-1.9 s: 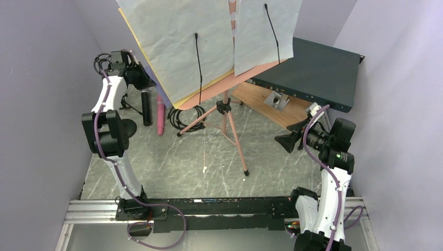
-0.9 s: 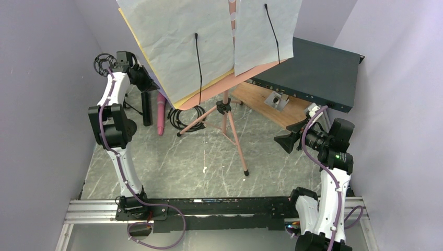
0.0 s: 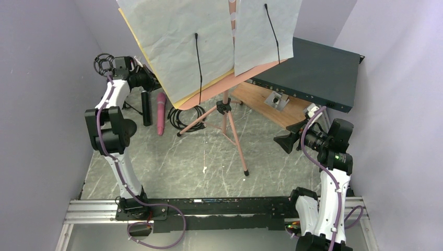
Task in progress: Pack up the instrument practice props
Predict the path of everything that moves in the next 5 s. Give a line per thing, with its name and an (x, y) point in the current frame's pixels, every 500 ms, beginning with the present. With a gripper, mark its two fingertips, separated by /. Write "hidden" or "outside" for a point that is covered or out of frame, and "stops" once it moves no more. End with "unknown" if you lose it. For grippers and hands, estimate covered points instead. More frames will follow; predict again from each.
purple printed sheet: (174, 82) (177, 90) (176, 100) stops
robot's left gripper: (168, 84)/(168, 84) (162, 100)/(164, 98) (146, 97)/(159, 88) (150, 105)/(163, 102) (148, 108)/(163, 109) (154, 130)/(168, 128) stops
robot's right gripper: (274, 138)/(286, 127) (274, 138)/(286, 127) (274, 138)/(286, 127) (274, 138)/(287, 127) (274, 140)/(285, 128) (287, 107)/(301, 91) (295, 59)/(307, 52) (286, 45)/(296, 41) (283, 45)/(291, 42) (288, 45)/(291, 42) (287, 44)/(292, 42)

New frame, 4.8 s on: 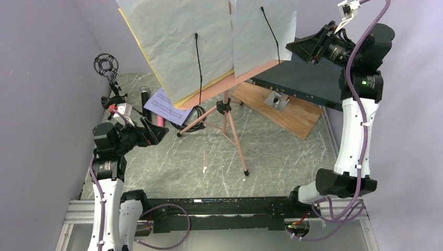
white paper sheet: (264, 33) (266, 33) (269, 32) (272, 32) (284, 30) (306, 27) (311, 19) (305, 36) (295, 55) (271, 73) (251, 92)
white paper sheet: hidden (265, 31) (266, 31) (267, 31) (271, 30) (278, 29) stops
robot's left gripper: (153, 129)/(167, 128) (153, 129)/(167, 128) (152, 129)/(167, 128) (152, 129)/(167, 128) (152, 129)/(167, 128) (152, 129)/(167, 128) (152, 129)/(167, 128) (158, 127)/(171, 129) (171, 127)/(180, 134) (184, 134)/(191, 143) (201, 140)/(203, 149)
robot's right gripper: (287, 44)/(292, 42) (288, 43)/(290, 43) (297, 39)/(297, 39) (300, 40)/(300, 40) (326, 40)/(326, 40) (334, 46)/(334, 46) (355, 37)/(356, 37) (361, 44)/(362, 44) (324, 90)/(324, 90) (294, 125)/(294, 124) (275, 143)/(275, 142)

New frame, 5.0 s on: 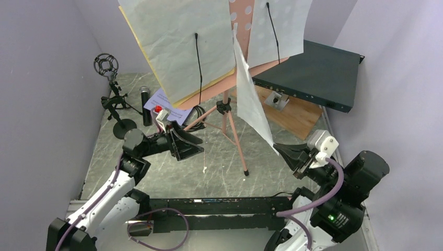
white paper sheet: (252, 96) (260, 100) (255, 112) (245, 124) (231, 135) (191, 135) (166, 117) (161, 111) (158, 105) (160, 103) (171, 93)
robot's left gripper: (202, 140)/(203, 148) (214, 140)/(215, 148) (227, 133)/(226, 141) (229, 134)/(229, 136) (218, 148)/(218, 148) (181, 144)/(181, 144) (167, 130)/(167, 130) (158, 118)/(158, 118) (157, 109)/(157, 109) (158, 109)/(158, 109) (165, 99)/(165, 99)
robot's right gripper: (275, 143)/(275, 143) (271, 149)/(271, 149) (266, 160)/(266, 159) (264, 164)/(264, 164) (266, 161)/(280, 148) (277, 146)/(291, 133) (279, 143)/(293, 130) (277, 147)/(291, 132) stops

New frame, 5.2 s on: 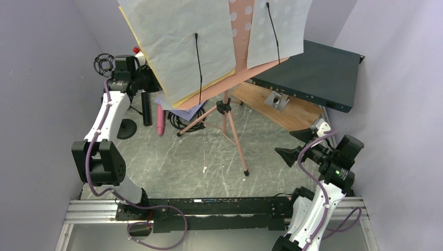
white paper sheet: (181, 85) (181, 101) (180, 104) stops
robot's left gripper: (168, 86)/(168, 86) (169, 91)/(169, 91) (152, 99)/(164, 97) (148, 99)/(164, 96) (153, 114)/(168, 113) stops
robot's right gripper: (276, 147)/(290, 132) (275, 148)/(289, 132) (275, 147)/(289, 132) (276, 147)/(290, 132) (280, 138)/(295, 122) (295, 106)/(312, 91) (297, 74)/(314, 64) (299, 51)/(314, 46) (293, 42)/(304, 39) (293, 38)/(301, 35) (294, 37)/(297, 37)

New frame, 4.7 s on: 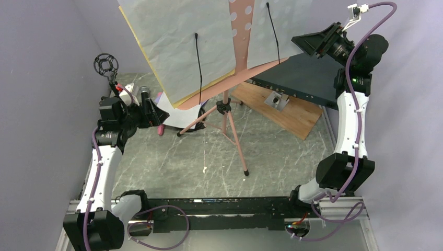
white paper sheet: (278, 28) (278, 28) (296, 28) (320, 32) (321, 47) (307, 79) (295, 99) (285, 103) (276, 112) (271, 124) (269, 139)
robot's left gripper: (152, 115)/(168, 114) (152, 115)/(168, 114) (152, 116)/(168, 114) (152, 116)/(168, 114) (159, 114)/(173, 115) (183, 121)/(192, 128) (200, 133)/(206, 146) (213, 135)/(218, 144) (227, 139)/(232, 145) (232, 142)/(240, 142) (241, 139)/(244, 134)
robot's right gripper: (293, 37)/(299, 36) (295, 38)/(295, 38) (321, 40)/(321, 40) (347, 52)/(347, 52) (347, 80)/(348, 80) (313, 114)/(314, 113) (296, 130)/(297, 130) (291, 135)/(291, 135) (285, 137)/(285, 137) (281, 140)/(281, 140) (279, 141)/(280, 141)

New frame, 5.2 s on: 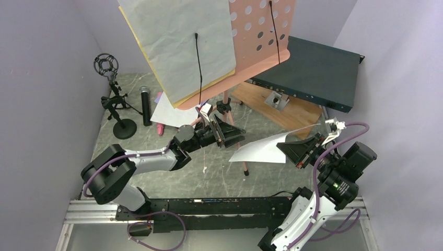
white paper sheet: (179, 106) (179, 106) (179, 106) (179, 106) (179, 106) (179, 106) (179, 106) (179, 106) (181, 102) (185, 97) (186, 96)
white paper sheet: (269, 146) (275, 141) (272, 138) (269, 141) (266, 144) (253, 146) (222, 140) (191, 131) (178, 109) (175, 98) (175, 96)
robot's left gripper: (244, 137)/(245, 131) (237, 141)/(240, 136) (241, 154)/(246, 145) (252, 146)/(253, 136) (256, 139)/(256, 139) (244, 146)/(244, 146) (207, 153)/(207, 153) (172, 139)/(172, 139) (160, 111)/(160, 111) (161, 95)/(161, 95) (154, 99)/(164, 92)
robot's right gripper: (279, 142)/(279, 142) (282, 138)/(282, 138) (281, 138)/(281, 138) (281, 139)/(281, 139) (281, 140)/(281, 140) (279, 141)/(287, 134) (287, 133)/(298, 125) (287, 136)/(299, 128) (283, 139)/(297, 129) stops

